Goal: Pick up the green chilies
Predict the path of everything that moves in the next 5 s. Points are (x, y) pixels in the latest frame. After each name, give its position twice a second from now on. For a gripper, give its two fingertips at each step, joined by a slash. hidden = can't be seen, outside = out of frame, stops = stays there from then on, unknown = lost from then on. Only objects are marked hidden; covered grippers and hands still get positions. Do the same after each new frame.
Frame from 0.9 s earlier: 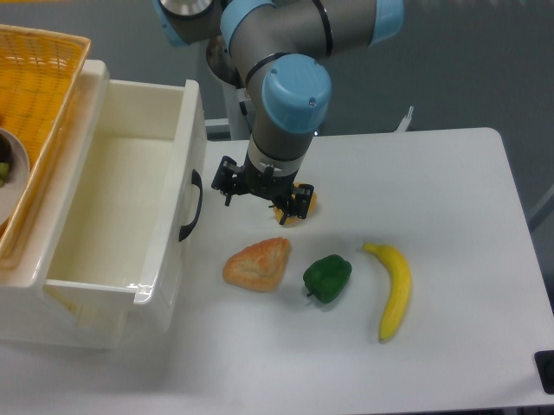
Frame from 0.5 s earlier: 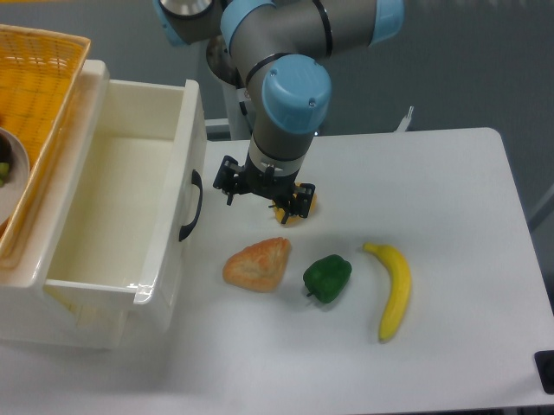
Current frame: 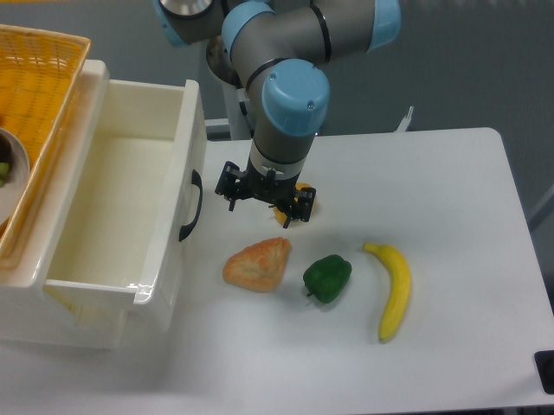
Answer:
gripper: (275, 226)/(225, 210) (279, 224)/(228, 213) (300, 227)/(250, 216) (330, 229)/(286, 207) (349, 257)/(308, 232) (354, 278)/(316, 251) (350, 285)/(313, 258) (346, 291)/(310, 264) stops

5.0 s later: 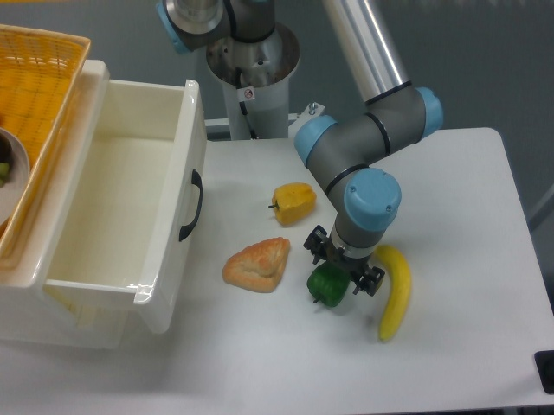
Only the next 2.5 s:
green bell pepper: (330, 283) (329, 283) (329, 283) (329, 283) (334, 277) (337, 256)
gripper: (347, 292)/(309, 264) (340, 292)/(303, 265) (340, 293)/(303, 265) (335, 291)/(307, 270) (337, 288)/(315, 273) (343, 262)/(320, 246)

